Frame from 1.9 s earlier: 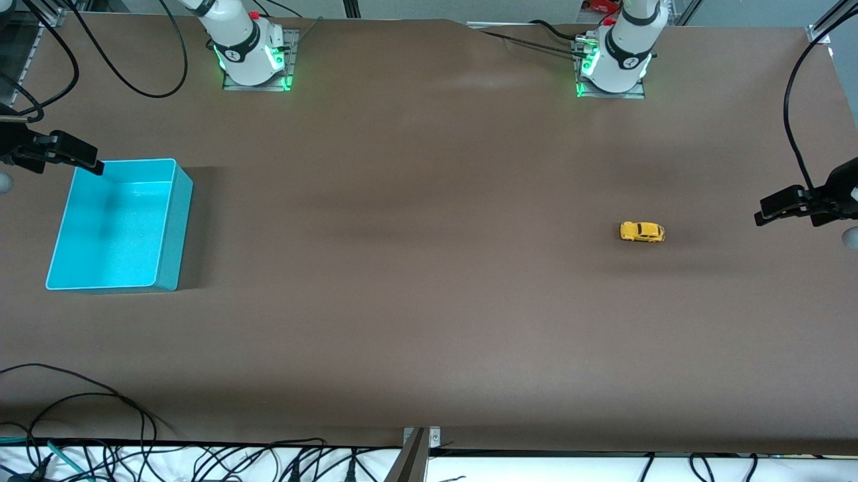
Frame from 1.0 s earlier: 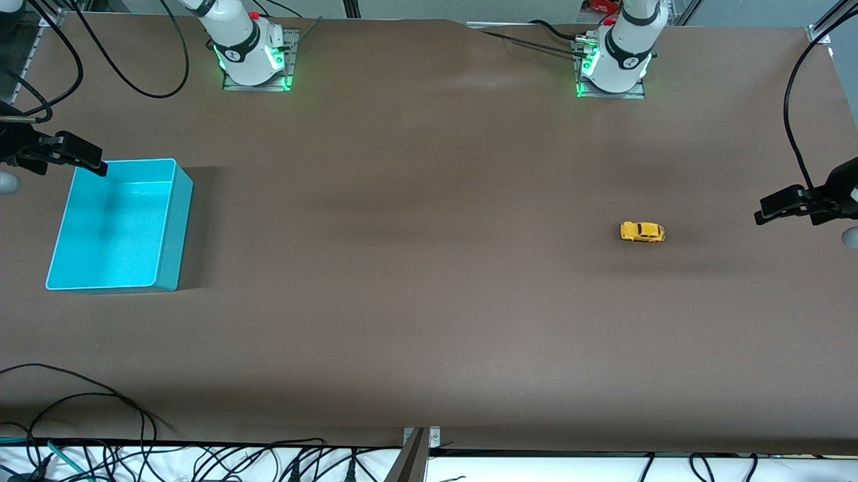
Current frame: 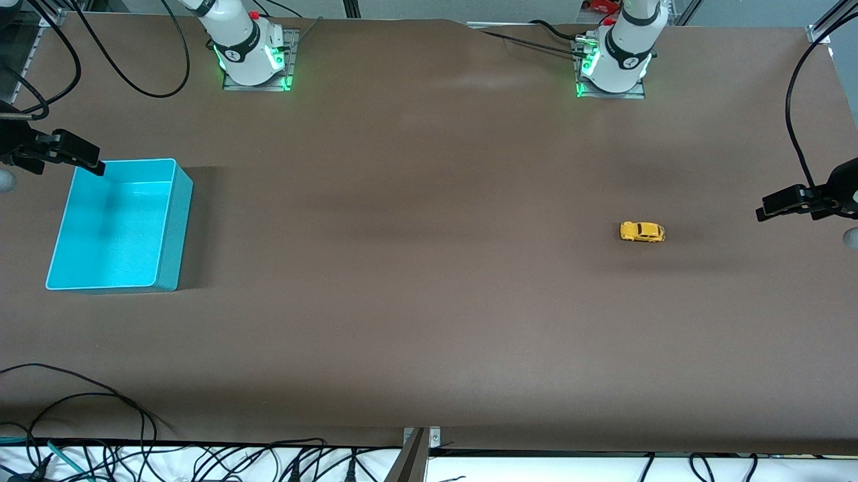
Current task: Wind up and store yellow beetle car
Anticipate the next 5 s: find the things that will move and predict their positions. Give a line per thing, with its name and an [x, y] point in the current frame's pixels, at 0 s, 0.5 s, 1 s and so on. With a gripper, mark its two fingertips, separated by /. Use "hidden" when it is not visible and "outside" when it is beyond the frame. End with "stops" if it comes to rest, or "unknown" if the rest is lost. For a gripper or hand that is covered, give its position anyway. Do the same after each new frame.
yellow beetle toy car: [642, 232] [642, 232] [642, 232] [642, 232] [642, 232] [642, 232] [642, 232] [642, 232] [642, 232] [642, 233] [622, 237]
robot's left gripper: [759, 215]/[809, 214] [758, 214]/[808, 213] [758, 214]/[808, 212] [744, 221]/[784, 200] [716, 228]/[735, 190] [690, 242]/[691, 203] [666, 246]/[663, 211] [658, 255]/[653, 222] [644, 251]/[640, 218] [639, 242]/[637, 225] [623, 246]/[622, 231]

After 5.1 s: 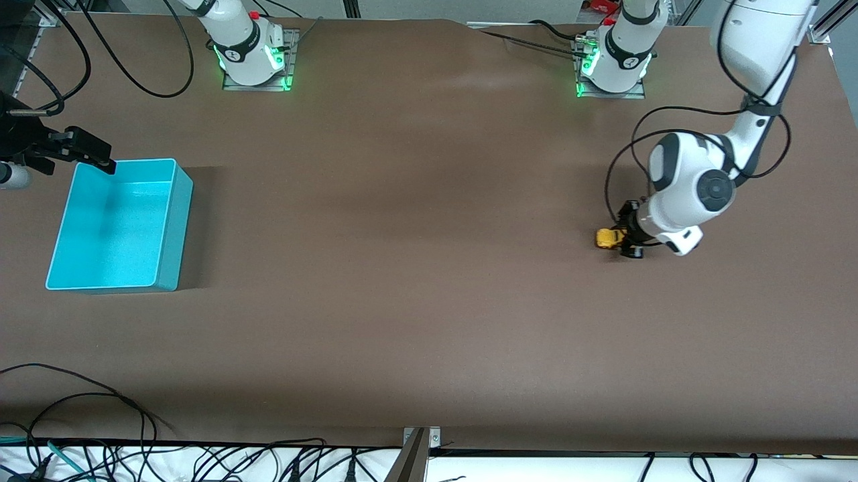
yellow beetle toy car: [617, 238] [593, 241] [610, 242] [626, 242] [640, 244] [651, 244] [653, 244] [653, 244] [648, 243] [594, 240] [450, 235]
robot's left gripper: [614, 247]/[613, 231] [588, 249]/[587, 233] [595, 250]/[593, 234] [623, 251]/[622, 236] [637, 252]/[636, 236] [648, 252]/[647, 236] [650, 252]/[649, 236] [651, 252]/[649, 236] [651, 252]/[649, 235] [653, 259]/[650, 226] [663, 267]/[659, 233]

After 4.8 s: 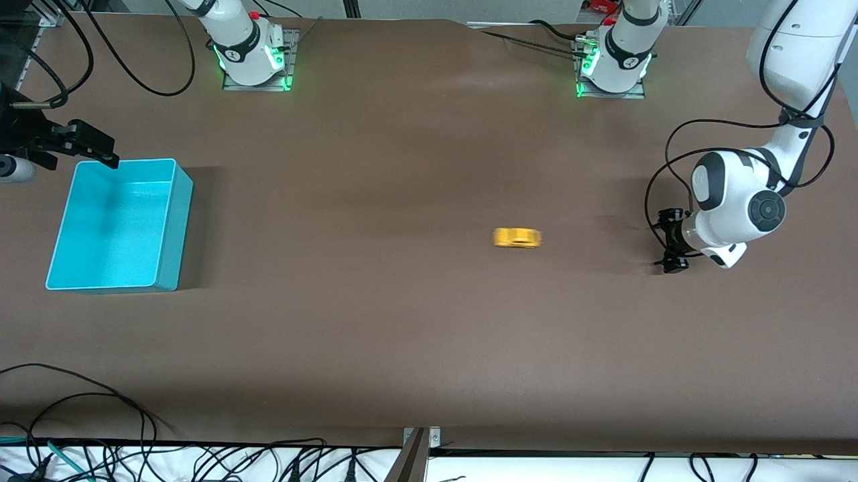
yellow beetle toy car: [516, 237] [346, 232] [220, 229] stops
robot's left gripper: [657, 263]/[654, 230] [674, 268]/[672, 233] [690, 270]/[695, 233] [708, 276]/[725, 242] [722, 266]/[756, 244] [739, 247]/[785, 235] [739, 233]/[788, 224] [750, 230]/[798, 222] stops
robot's right gripper: [57, 164]/[113, 163] [57, 164]/[114, 162] [69, 152]/[125, 156] [79, 148]/[135, 158] [105, 167]/[149, 188] [155, 191]/[177, 223] [202, 206]/[205, 239] [213, 212]/[213, 245] stops

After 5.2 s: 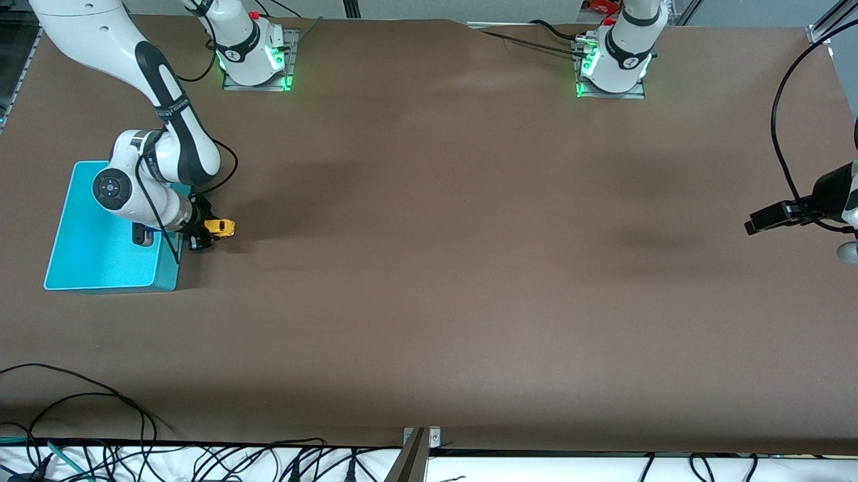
yellow beetle toy car: [213, 228] [187, 223] [161, 218] [123, 202] [116, 195] [132, 205] [145, 212] stops
robot's left gripper: [749, 228]/[796, 220] [750, 228]/[798, 219] [750, 228]/[798, 219] [750, 227]/[798, 219] [751, 227]/[799, 218] [753, 227]/[801, 218] [752, 227]/[800, 218] [753, 228]/[798, 218] [757, 227]/[802, 217] [764, 223]/[810, 214] [767, 218]/[815, 208]
robot's right gripper: [214, 221]/[214, 238] [211, 219]/[212, 236] [168, 214]/[172, 233] [110, 198]/[124, 214] [108, 189]/[125, 198] [125, 202]/[142, 207] [128, 205]/[151, 210] [87, 201]/[124, 208] [40, 202]/[83, 208] [42, 198]/[89, 203] [48, 169]/[99, 171]

